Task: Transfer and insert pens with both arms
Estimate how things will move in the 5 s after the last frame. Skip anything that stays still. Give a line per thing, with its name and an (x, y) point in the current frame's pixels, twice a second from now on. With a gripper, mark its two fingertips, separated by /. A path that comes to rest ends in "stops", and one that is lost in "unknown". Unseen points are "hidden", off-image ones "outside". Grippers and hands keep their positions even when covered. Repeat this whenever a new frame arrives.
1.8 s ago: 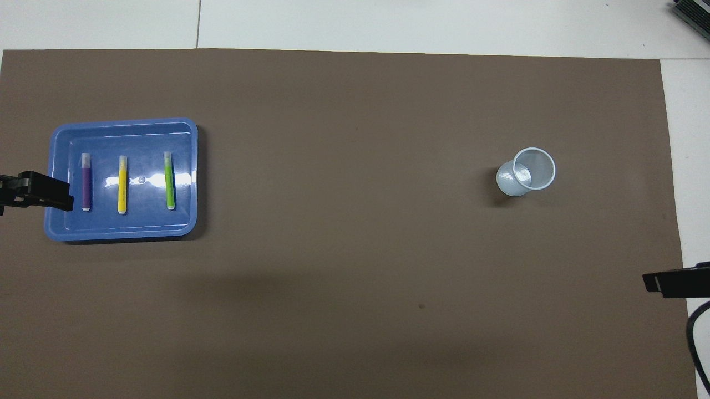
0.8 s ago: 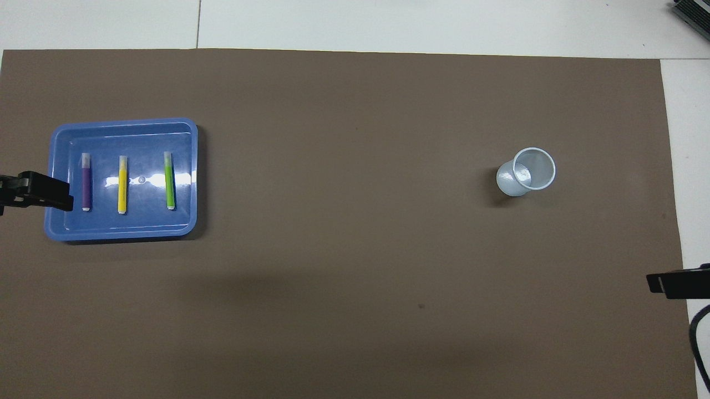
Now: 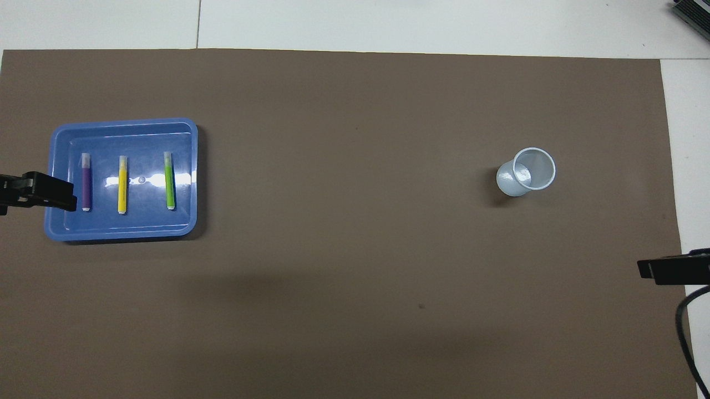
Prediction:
robot's left gripper: (69, 203)/(3, 207) (69, 203)/(3, 207) (69, 203)/(4, 207) (72, 200)/(7, 203) (92, 203)/(29, 204) (92, 214)/(30, 212) (89, 225)/(34, 231) (97, 201)/(49, 211) (114, 175)/(73, 186) (135, 146)/(98, 157) (163, 145)/(133, 155)
robot's right gripper: (709, 259)/(646, 270) (675, 237)/(617, 251) (656, 219)/(601, 232) (651, 217)/(596, 232) (652, 211)/(596, 226) (648, 208)/(592, 223) (641, 207)/(587, 224) (623, 196)/(571, 216) (585, 189)/(536, 212) (574, 193)/(526, 214) (549, 202)/(503, 210)

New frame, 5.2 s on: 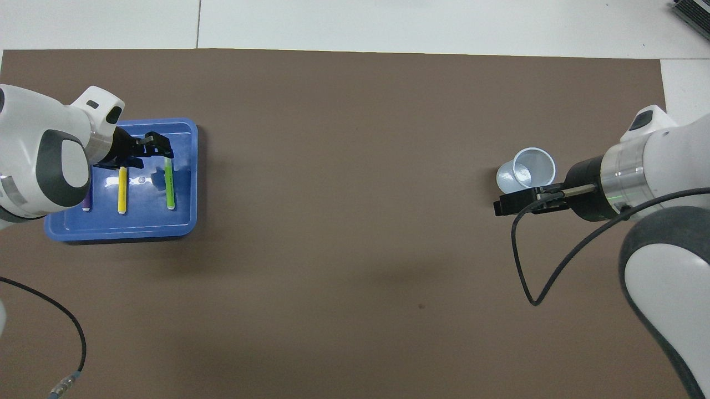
green pen: (169, 181) (169, 181) (169, 181) (166, 178) (162, 171) (177, 165) (214, 162) (260, 166) (300, 174) (321, 179) (326, 182)
robot's left gripper: (170, 153)/(142, 163) (175, 168)/(156, 174) (173, 171)/(161, 176) (172, 173)/(165, 175) (147, 157)/(140, 159) (153, 151)/(146, 155) (219, 155)/(216, 163) (258, 162)/(257, 170) (305, 168)/(304, 177) (317, 172)/(316, 181) (323, 175)/(322, 184)
robot's right gripper: (544, 204)/(498, 209) (531, 210)/(484, 209) (527, 210)/(481, 207) (514, 213)/(468, 206) (496, 214)/(452, 197) (474, 217)/(435, 190) (452, 223)/(416, 190) (409, 218)/(377, 180) (368, 214)/(336, 181) (375, 212)/(337, 189) (374, 197)/(334, 177)

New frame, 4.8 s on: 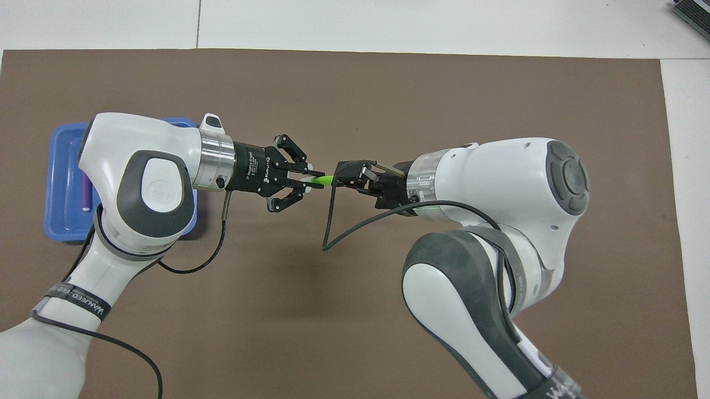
green pen: (324, 181) (330, 185) (333, 187) (334, 187) (335, 187) (343, 185) (385, 176) (470, 172) (528, 171) (536, 169) (537, 170)
robot's left gripper: (320, 174)/(320, 183) (330, 180)/(329, 189) (333, 181)/(332, 190) (333, 180)/(332, 189) (334, 181)/(333, 190) (335, 170)/(333, 195) (313, 160)/(302, 206) (274, 168)/(245, 202) (202, 171)/(161, 187) (147, 152)/(105, 155) (119, 145)/(81, 145)
robot's right gripper: (376, 202)/(336, 182) (370, 192)/(334, 174) (360, 190)/(338, 179) (357, 189)/(340, 181) (351, 187)/(343, 183) (353, 185)/(345, 181) (389, 175)/(380, 172) (484, 167)/(476, 166) (549, 164)/(540, 166) (566, 154)/(557, 156) (556, 156)/(545, 159)

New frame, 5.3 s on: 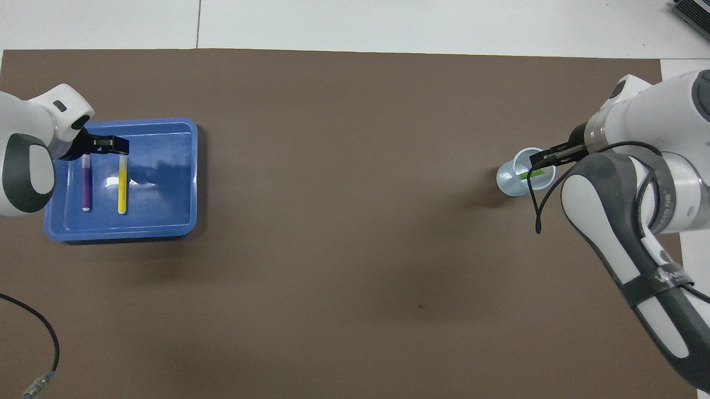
yellow pen: (122, 184) (122, 184) (122, 184) (122, 184) (122, 184) (121, 185) (117, 184) (125, 192) (161, 208) (221, 211) (243, 202)
robot's left gripper: (123, 148)/(87, 148) (127, 162)/(94, 162) (129, 172)/(101, 172) (128, 177)/(107, 177) (129, 178)/(111, 178) (125, 178)/(117, 178) (123, 178)/(116, 178) (115, 176)/(107, 176) (162, 202)/(155, 205) (229, 207)/(223, 214) (246, 195)/(243, 203)
robot's right gripper: (566, 154)/(536, 163) (572, 162)/(528, 171) (554, 172)/(511, 174) (537, 175)/(494, 177) (529, 177)/(486, 177) (498, 188)/(454, 182) (488, 190)/(445, 180) (467, 193)/(426, 175) (454, 194)/(415, 169) (408, 193)/(372, 160) (357, 199)/(322, 165)

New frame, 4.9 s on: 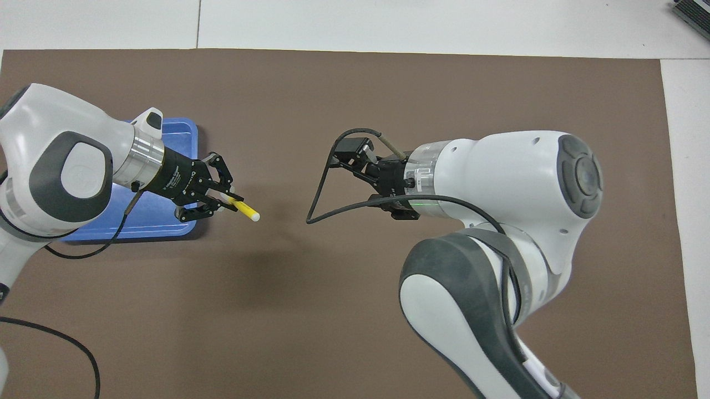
yellow pen: (236, 204) (266, 194) (282, 196) (297, 198) (298, 198) (298, 198) (298, 198) (335, 192) (395, 180) (449, 171) (492, 165)
robot's left gripper: (239, 198)/(235, 205) (270, 187)/(268, 196) (288, 188)/(287, 197) (299, 193)/(298, 202) (300, 193)/(298, 202) (300, 193)/(298, 201) (299, 192)/(298, 201) (304, 191)/(303, 201) (296, 170)/(288, 216) (265, 180)/(239, 218) (207, 173)/(169, 193)
robot's right gripper: (367, 199)/(332, 163) (319, 211)/(281, 182) (316, 206)/(285, 186) (324, 194)/(300, 178) (322, 192)/(303, 180) (321, 194)/(306, 185) (318, 192)/(310, 188) (326, 190)/(319, 186) (393, 170)/(385, 167) (482, 164)/(474, 165) (553, 148)/(544, 151)

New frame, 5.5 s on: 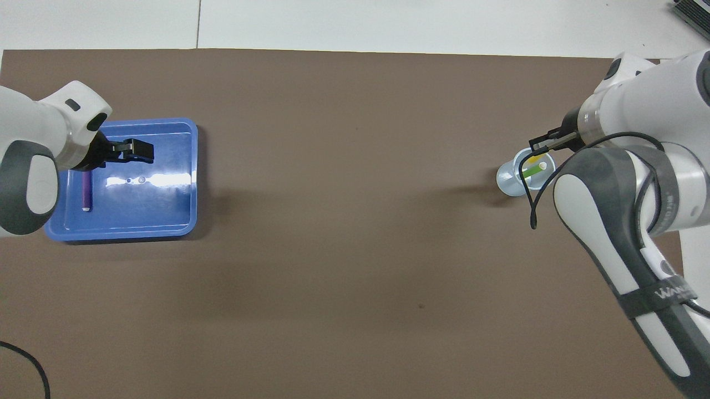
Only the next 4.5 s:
yellow pen: (537, 158) (533, 166) (533, 168) stops
robot's left gripper: (151, 158)/(107, 163) (122, 142)/(78, 140) (105, 155)/(64, 156) (103, 166)/(67, 170) (99, 161)/(66, 165) (94, 166)/(63, 172) (97, 171)/(73, 176) (97, 177)/(78, 179) (88, 178)/(82, 179) (91, 175)/(85, 176)
robot's right gripper: (547, 141)/(539, 144) (548, 149)/(535, 153) (569, 143)/(524, 157) (567, 152)/(519, 162) (531, 160)/(484, 166) (516, 164)/(471, 166) (516, 164)/(470, 166) (516, 165)/(471, 166) (513, 167)/(468, 166) (508, 168)/(463, 167)

